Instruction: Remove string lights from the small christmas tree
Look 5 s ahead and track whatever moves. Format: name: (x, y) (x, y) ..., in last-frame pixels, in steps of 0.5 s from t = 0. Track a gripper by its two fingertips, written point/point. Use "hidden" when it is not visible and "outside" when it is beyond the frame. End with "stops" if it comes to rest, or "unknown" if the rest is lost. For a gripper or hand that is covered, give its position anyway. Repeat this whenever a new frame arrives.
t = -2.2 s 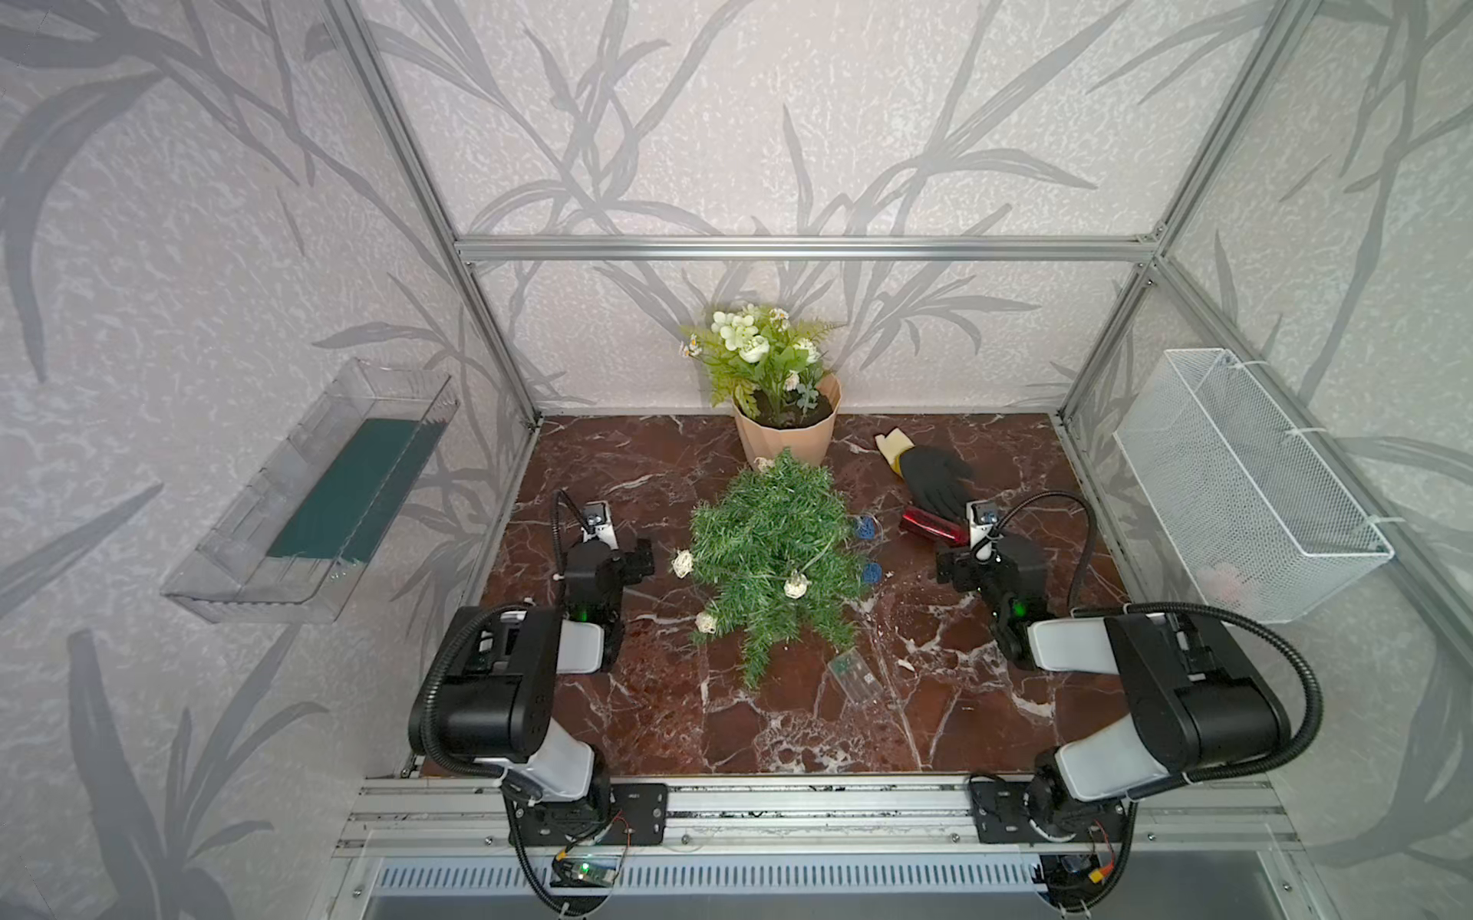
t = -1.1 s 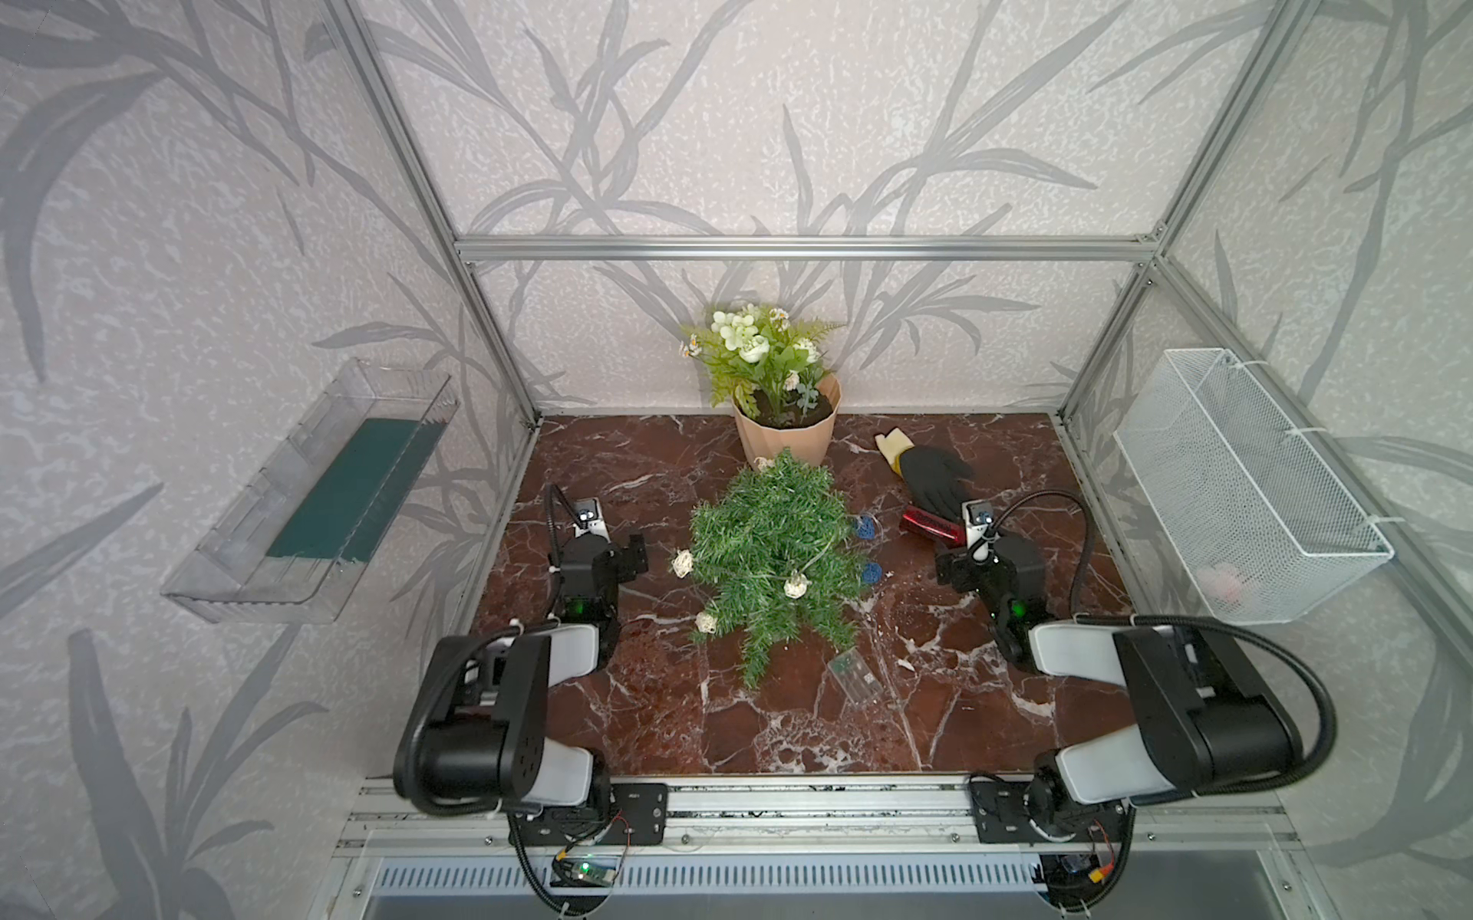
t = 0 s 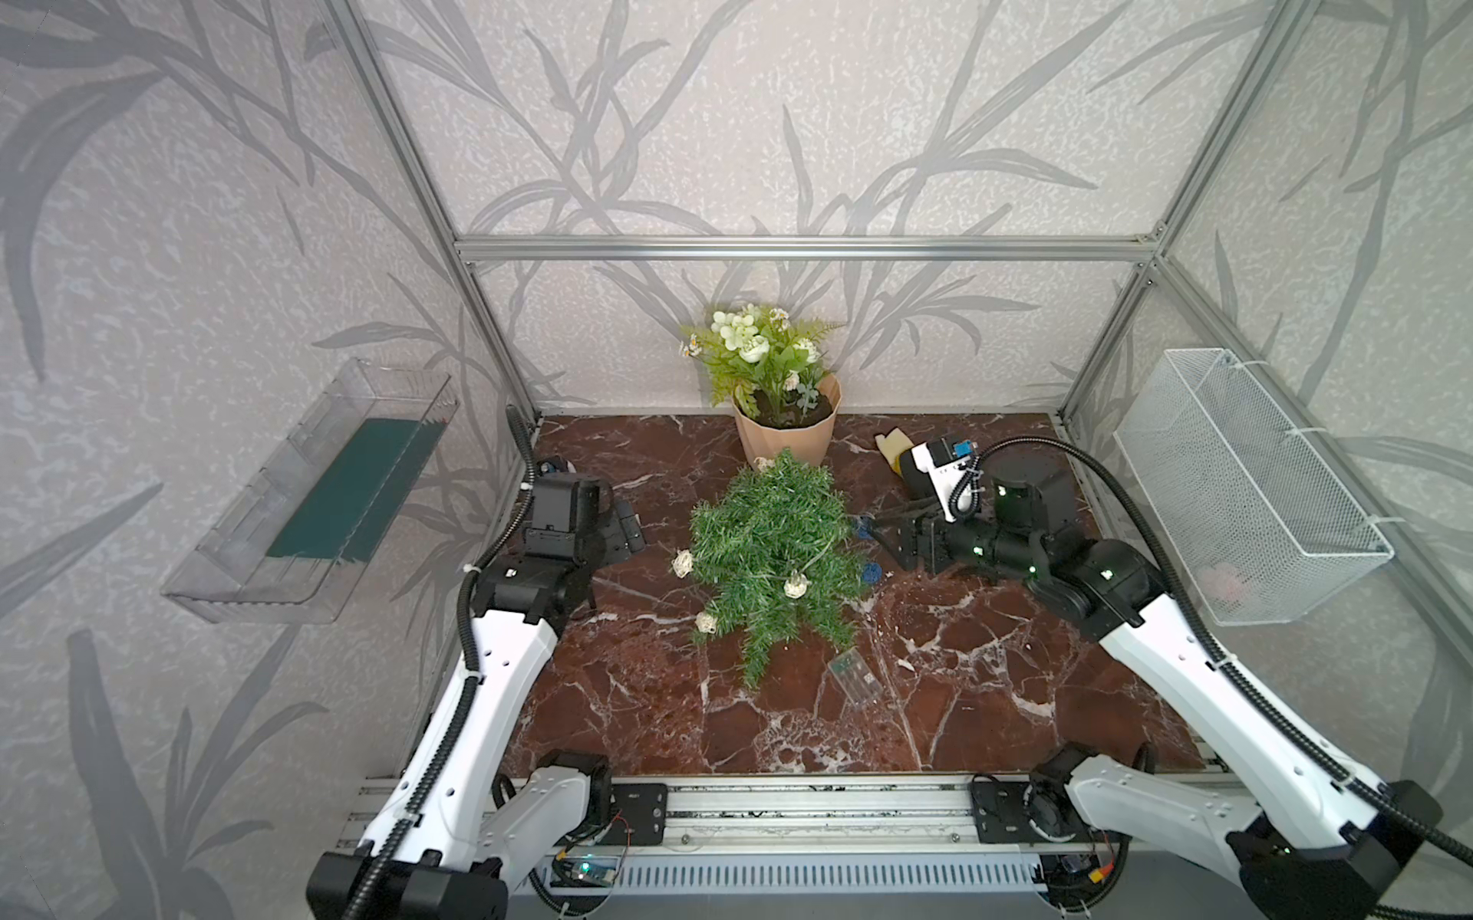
string lights with woven balls: (782, 593) (782, 593) (782, 593) (782, 593) (781, 599) (771, 603) (743, 590) (723, 558) (748, 515) (799, 483) (850, 472)
left gripper: (631, 504)/(644, 543) (626, 506)/(642, 544) (624, 510)/(640, 546) (620, 511)/(638, 547) (614, 501)/(632, 544) (620, 495)/(634, 540) (620, 492)/(633, 543) (609, 499)/(623, 554) (605, 508)/(616, 563) (619, 507)/(625, 559) (629, 502)/(636, 553)
right gripper: (870, 520)/(888, 559) (848, 529)/(873, 567) (843, 519)/(864, 552) (855, 509)/(867, 527) (858, 540)/(868, 552) (805, 544)/(812, 556) (702, 507)/(709, 519) (645, 429)/(651, 441) (710, 335)/(714, 347) (809, 291)/(810, 303) (919, 294)/(920, 307)

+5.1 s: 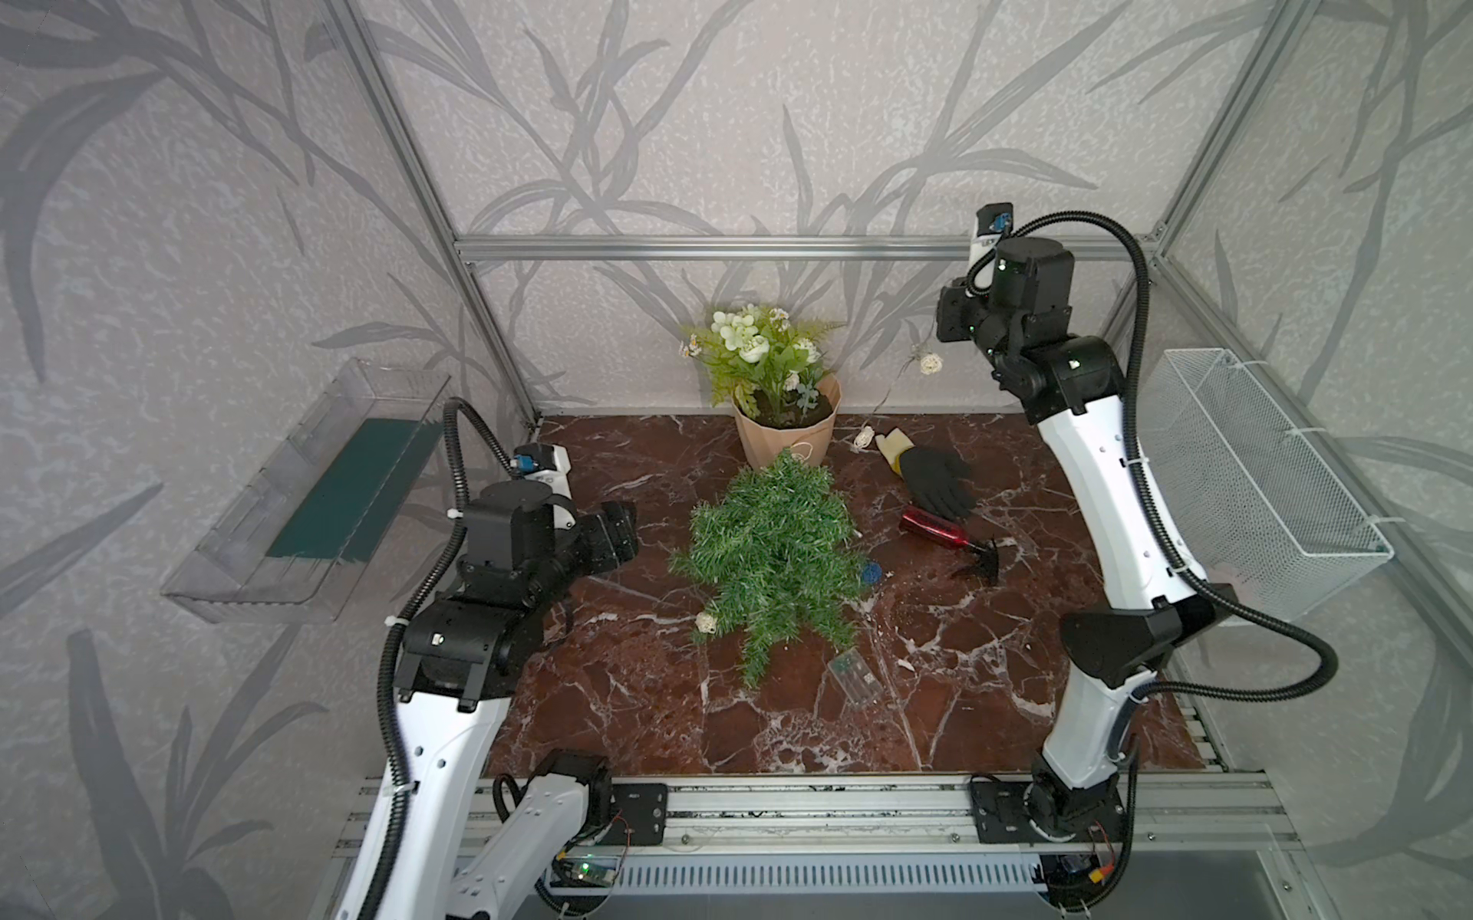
string lights with woven balls: (861, 469) (909, 506) (944, 534) (962, 549) (968, 557) (931, 534) (937, 511) (934, 520) (911, 529) (860, 548) (798, 569)
left gripper: (631, 501)/(638, 552) (629, 500)/(636, 552) (626, 501)/(633, 554) (728, 541)/(722, 591) (828, 579)/(812, 624) (917, 608)/(899, 639) (939, 580)/(916, 609) (918, 561)/(907, 584) (872, 559)/(865, 577) (811, 542)/(805, 558) (739, 525)/(734, 538)
right gripper: (941, 294)/(941, 308) (1050, 321)/(1049, 335) (1135, 347)/(1130, 359) (1098, 379)/(1093, 391) (1054, 398)/(1050, 410) (985, 365)/(980, 379) (983, 352)/(976, 366) (985, 350)/(978, 363) (985, 373)/(978, 386) (947, 408)/(942, 421) (904, 453)/(901, 465)

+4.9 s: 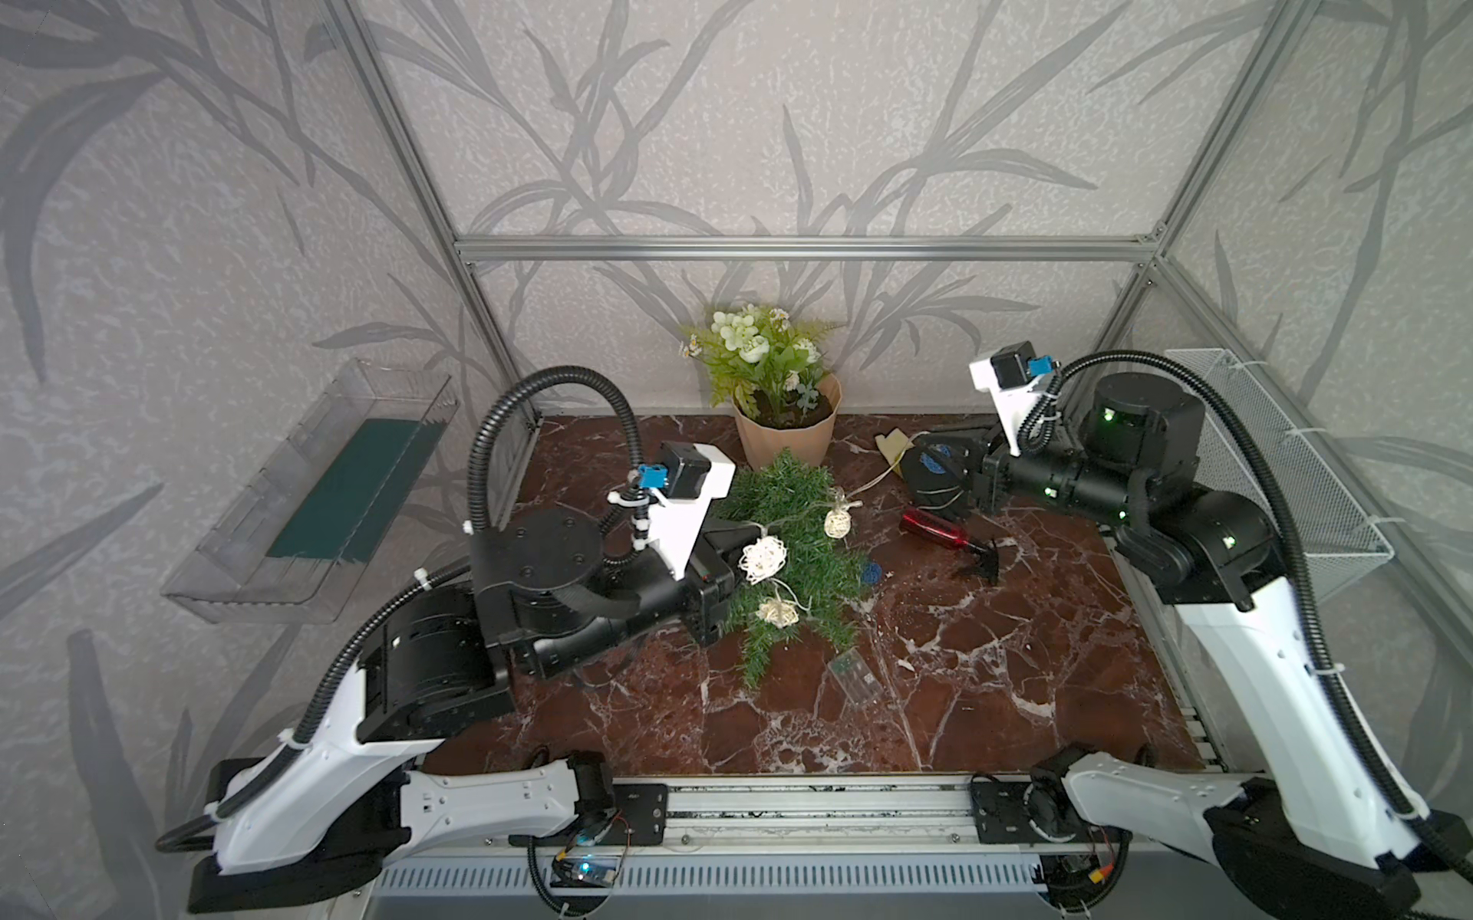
string lights with woven balls: (819, 563) (714, 591) (617, 589) (564, 568) (640, 593) (623, 603) (606, 612) (629, 610) (615, 614) (623, 612) (625, 605)
left gripper: (762, 529)/(757, 543) (647, 508)/(642, 520) (499, 488)/(502, 501) (440, 467)/(446, 481) (493, 488)/(506, 506) (506, 511)/(520, 525) (520, 534)/(534, 544) (518, 546)/(532, 556) (522, 543)/(534, 554) (533, 540)/(545, 549) (531, 529)/(543, 538)
right gripper: (916, 437)/(914, 449) (854, 517)/(852, 529) (771, 570)/(766, 593) (741, 614)/(755, 632) (748, 609)/(762, 630) (744, 615)/(760, 635) (740, 620)/(758, 641) (739, 624)/(760, 644) (759, 626)/(780, 647) stops

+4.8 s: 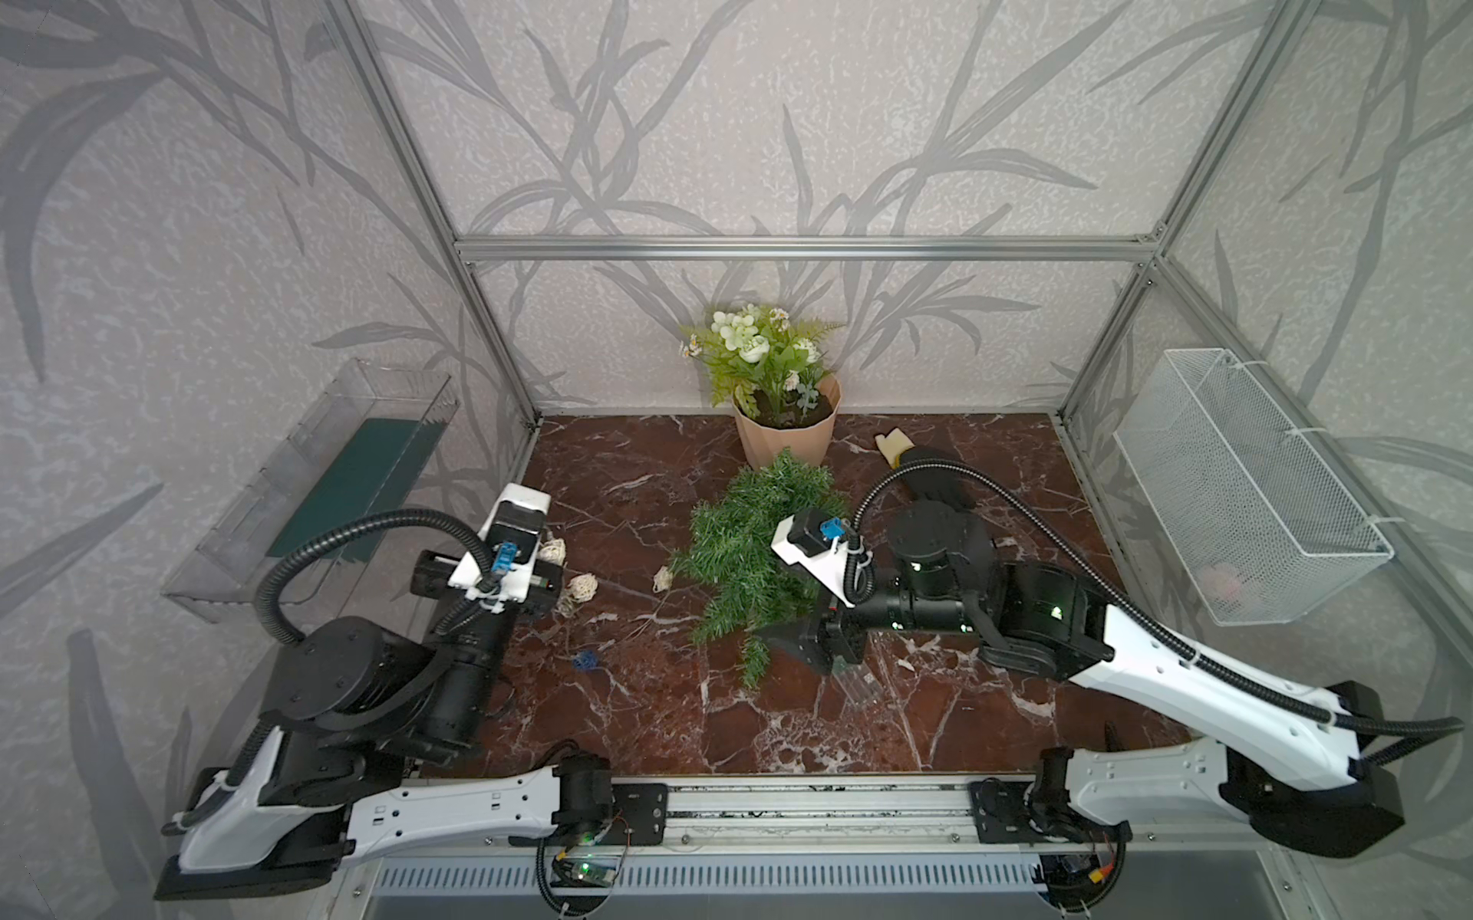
string lights with woven balls: (615, 607) (640, 603) (587, 616) (568, 620) (479, 660) (454, 676) (631, 594) (659, 582) (655, 548) (684, 520) (697, 499)
left gripper: (539, 531)/(550, 540) (520, 524)/(532, 534) (465, 520)/(479, 531) (369, 543)/(385, 554) (210, 593)/(228, 603) (198, 606)/(216, 609) (513, 503)/(529, 512) (595, 449)/(611, 460) (576, 416)/(587, 422) (594, 361)/(605, 366) (634, 327)/(640, 339)
right gripper: (757, 630)/(778, 651) (753, 637)/(776, 658) (750, 639)/(773, 658) (746, 641)/(770, 660) (732, 643)/(755, 661) (722, 649)/(746, 667) (720, 648)/(746, 667) (721, 644)/(747, 665) (733, 616)/(759, 637) (778, 527)/(803, 552) (776, 427)/(803, 450)

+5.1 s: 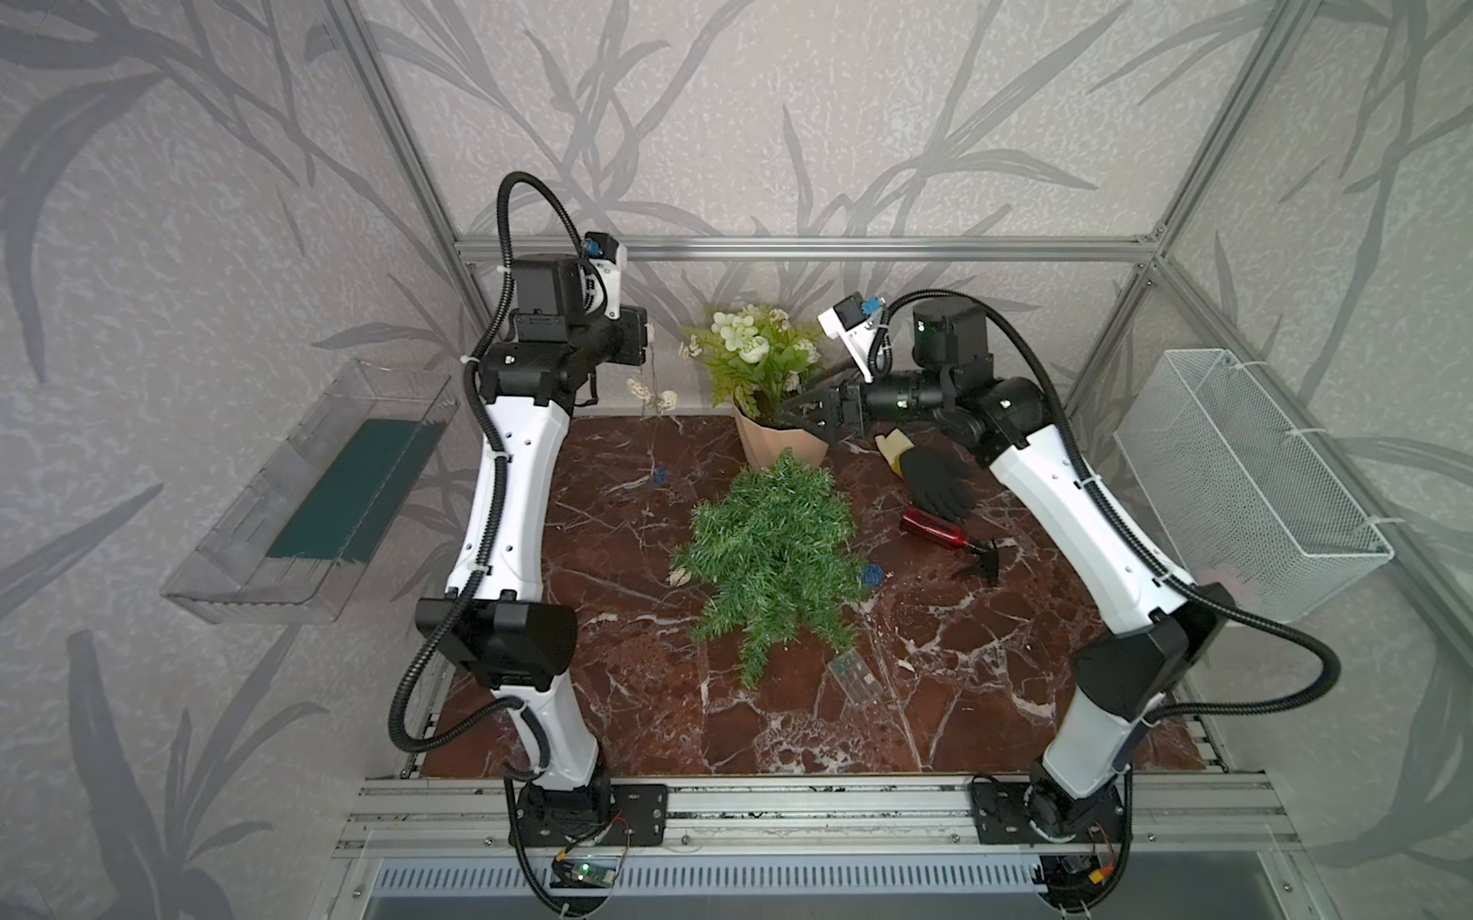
string lights with woven balls: (700, 495) (771, 472) (782, 448) (798, 452) (826, 461) (854, 454) (883, 441) (899, 437) stops
left gripper: (642, 320)/(647, 333) (727, 294)/(730, 306) (779, 271)/(781, 282) (772, 292)/(769, 318) (750, 338)/(738, 384) (715, 403)/(705, 452) (698, 445)/(690, 492) (691, 458)/(685, 503) (689, 463)/(683, 505) stops
right gripper: (776, 407)/(803, 430) (743, 384)/(776, 412) (746, 375)/(767, 403) (780, 348)/(792, 371) (826, 312)/(831, 326) (865, 295)/(869, 309) (922, 273)/(923, 287) (950, 262)/(950, 276) stops

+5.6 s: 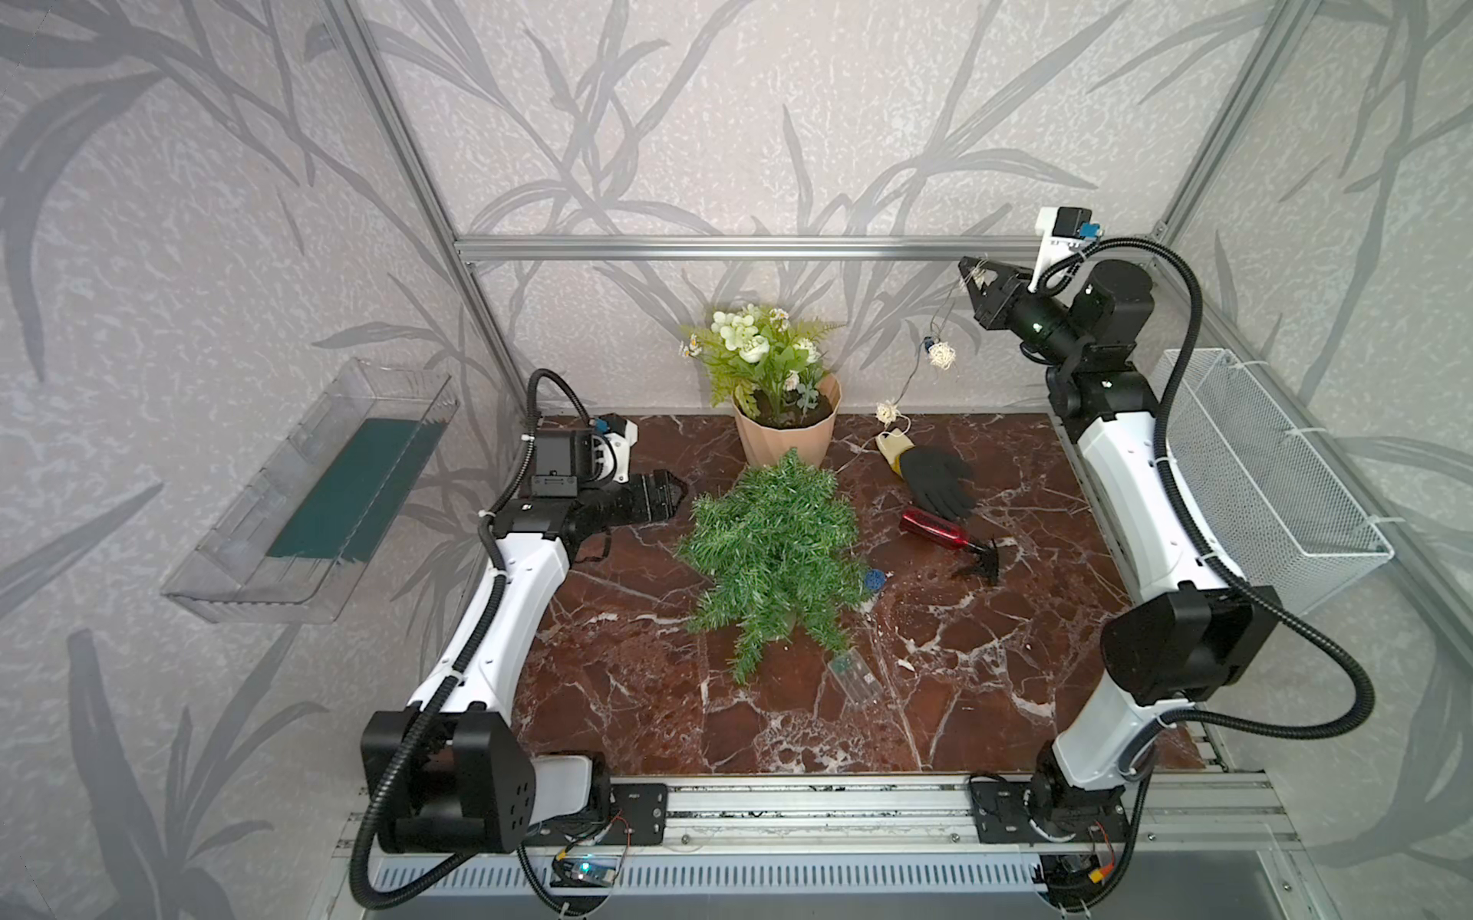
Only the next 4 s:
string lights with woven balls: (905, 437) (921, 547) (921, 547) (921, 547) (921, 547) (921, 547) (921, 542) (929, 515) (939, 493)
right gripper: (962, 260)/(962, 274) (983, 308)/(1006, 361) (952, 364)/(971, 406) (898, 444)/(905, 477) (860, 484)/(872, 509) (843, 487)/(854, 507) (855, 465)/(860, 482) (909, 409)/(910, 424) (954, 369)/(955, 383)

